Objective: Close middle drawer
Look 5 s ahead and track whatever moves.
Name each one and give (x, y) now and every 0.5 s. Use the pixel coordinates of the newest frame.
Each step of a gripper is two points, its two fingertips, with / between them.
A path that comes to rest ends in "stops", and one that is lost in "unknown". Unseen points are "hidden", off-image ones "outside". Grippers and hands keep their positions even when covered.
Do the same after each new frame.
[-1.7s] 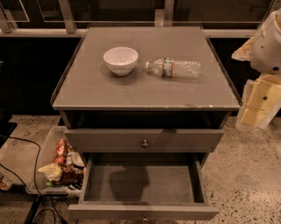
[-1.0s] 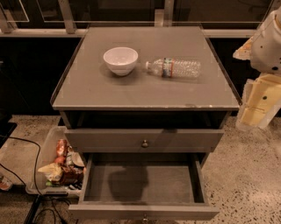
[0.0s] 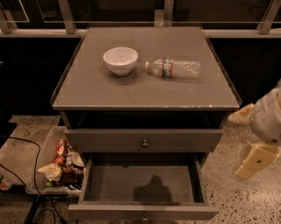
robot gripper: (228, 118)/(239, 176) (223, 150)/(228, 172) (219, 163)/(221, 173) (211, 171)/(212, 179) (203, 180)/(203, 186) (199, 183)/(199, 188) (199, 182)/(199, 186) (189, 195)/(189, 200) (184, 207)/(184, 212) (179, 215)/(179, 219) (176, 217)/(176, 221)

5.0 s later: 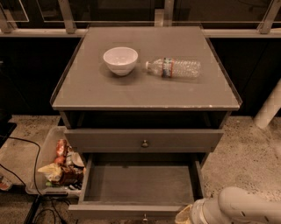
gray wooden drawer with metal knob: (144, 185) (144, 185) (144, 184) (144, 184) (144, 181) (144, 177) (144, 169) (144, 166) (144, 163) (144, 156) (144, 155)
robot gripper: (176, 217)/(176, 221) (176, 217)/(175, 221) (175, 217)/(175, 221) (175, 216)/(174, 220) (175, 212)/(172, 222) (175, 205)/(169, 222) (175, 196)/(166, 214) (172, 192)/(170, 198) (173, 186)/(173, 189) (174, 181)/(174, 184) (174, 182)/(173, 185)

